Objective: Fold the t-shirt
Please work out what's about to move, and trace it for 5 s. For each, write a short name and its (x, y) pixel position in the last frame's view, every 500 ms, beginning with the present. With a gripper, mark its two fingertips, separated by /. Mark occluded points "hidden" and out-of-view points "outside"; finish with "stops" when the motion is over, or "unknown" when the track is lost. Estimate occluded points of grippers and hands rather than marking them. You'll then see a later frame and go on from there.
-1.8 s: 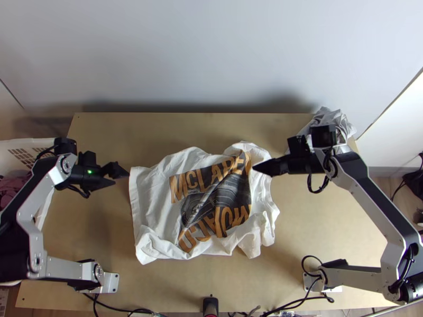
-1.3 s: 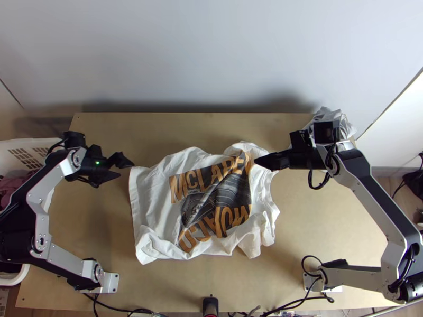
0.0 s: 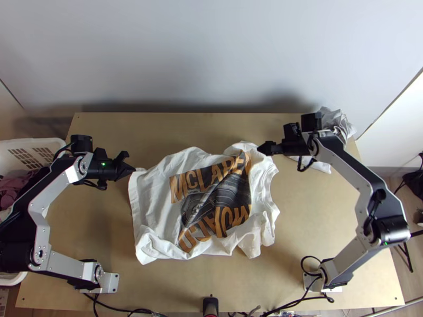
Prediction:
white printed t-shirt: (204, 203) (204, 203) (204, 203) (204, 204) (204, 202) (205, 197) (205, 190) (204, 190) (207, 197) (210, 204) (211, 205)
robot's left gripper: (135, 172)/(135, 172) (135, 177)/(135, 177) (131, 182)/(131, 182) (128, 187)/(129, 187) (126, 189)/(126, 188) (114, 168)/(114, 168) (118, 154)/(119, 154) (119, 163)/(119, 163) (119, 196)/(119, 196) (123, 217)/(123, 217) (125, 230)/(134, 226)
robot's right gripper: (256, 147)/(271, 147) (252, 139)/(268, 139) (249, 144)/(263, 145) (243, 150)/(258, 149) (256, 137)/(257, 137) (270, 117)/(271, 117) (272, 113)/(273, 113) (276, 127)/(277, 127) (279, 158)/(279, 158) (284, 185)/(284, 185) (286, 192)/(290, 190)

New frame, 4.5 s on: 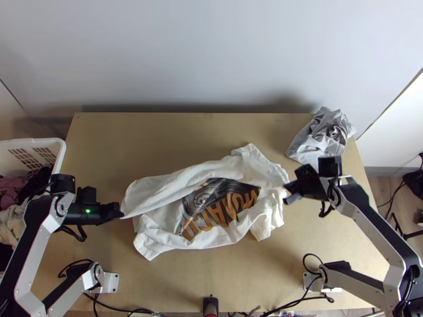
robot's left gripper: (123, 217)/(123, 217) (125, 230)/(134, 226) (120, 228)/(137, 223) (127, 243)/(144, 244) (134, 243)/(152, 247) (135, 242)/(154, 246) (144, 241)/(145, 241) (140, 211)/(140, 211) (138, 216)/(140, 216) (133, 235)/(151, 238) (137, 238)/(154, 241)
robot's right gripper: (284, 185)/(284, 185) (286, 192)/(290, 190) (281, 194)/(300, 185) (278, 222)/(296, 209) (275, 227)/(292, 213) (261, 225)/(277, 214) (272, 218)/(273, 217) (269, 198)/(270, 197) (269, 184)/(270, 184) stops

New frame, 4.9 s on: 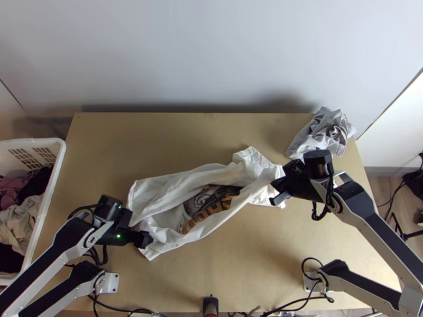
white printed t-shirt: (204, 200) (205, 200) (207, 196) (209, 190) stops
robot's left gripper: (135, 240)/(153, 243) (148, 232)/(149, 232) (147, 214)/(147, 214) (134, 191)/(134, 191) (135, 198)/(135, 198) (143, 209)/(143, 209) (120, 209)/(136, 201) (114, 206)/(130, 195) (124, 211)/(137, 199) (139, 207)/(149, 195) (154, 203)/(155, 202)
robot's right gripper: (270, 182)/(270, 182) (270, 181)/(271, 180) (269, 174)/(270, 174) (273, 158)/(274, 158) (271, 163)/(271, 162) (264, 171)/(265, 171) (271, 173)/(289, 167) (277, 155)/(300, 149) (269, 146)/(293, 139) (266, 146)/(290, 140) (265, 145)/(290, 139)

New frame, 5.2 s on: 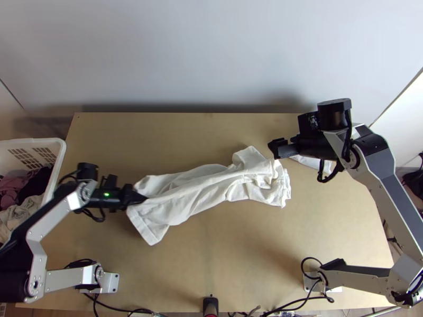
white printed t-shirt: (210, 190) (211, 189) (212, 187) (217, 186) (231, 184) (237, 182) (239, 177) stops
robot's left gripper: (147, 203)/(147, 202) (120, 205)/(120, 205) (145, 180)/(146, 180) (200, 169)/(201, 169) (246, 171)/(247, 171) (252, 173)/(268, 165) (258, 141)/(275, 128) (249, 127)/(266, 114) (209, 147)/(211, 146) (185, 169)/(185, 169) (160, 173)/(175, 169)
robot's right gripper: (266, 144)/(290, 138) (265, 149)/(289, 143) (267, 152)/(291, 146) (278, 157)/(302, 154) (293, 169)/(317, 169) (295, 175)/(318, 176) (294, 174)/(316, 175) (292, 175)/(313, 175) (276, 159)/(288, 160) (244, 181)/(262, 176) (235, 220)/(255, 213)

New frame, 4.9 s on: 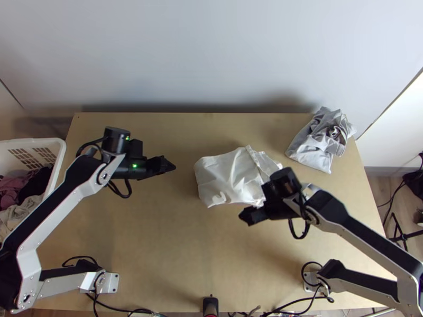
robot's left gripper: (163, 173)/(176, 170) (154, 173)/(171, 167) (172, 168)/(179, 167) (197, 168)/(197, 168) (229, 189)/(229, 189) (220, 189)/(220, 189) (209, 184)/(209, 184) (196, 193)/(196, 193) (168, 193)/(184, 193) (153, 191)/(171, 190) (145, 192)/(163, 190)
robot's right gripper: (236, 216)/(256, 210) (234, 212)/(252, 219) (229, 186)/(232, 188) (222, 180)/(222, 180) (236, 171)/(236, 171) (232, 180)/(232, 180) (245, 187)/(245, 187) (270, 184)/(270, 184) (259, 196)/(279, 180) (244, 218)/(251, 195) (234, 224)/(234, 202)

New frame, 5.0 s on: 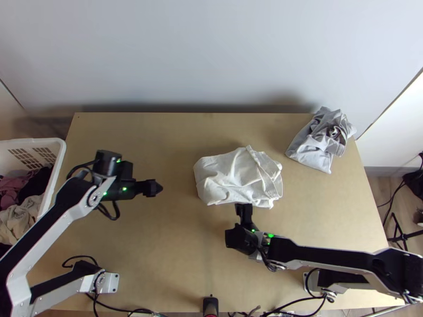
white printed t-shirt: (238, 178) (238, 178) (238, 178) (238, 173) (237, 168) (261, 141) (305, 101) (327, 105) (344, 122) (340, 132) (330, 141)
robot's left gripper: (145, 192)/(163, 190) (137, 196)/(155, 196) (134, 197)/(152, 196) (132, 196)/(149, 195) (130, 195)/(147, 194) (126, 195)/(144, 194) (126, 195)/(143, 193) (125, 195)/(142, 192) stops
robot's right gripper: (234, 224)/(234, 202) (228, 216)/(228, 195) (235, 202)/(237, 182) (236, 190)/(238, 171) (234, 175)/(234, 173) (259, 134)/(260, 132) (303, 91)/(305, 89) (347, 74)/(349, 72) (351, 107)/(353, 105) (323, 145)/(324, 143) (315, 160)/(325, 143)

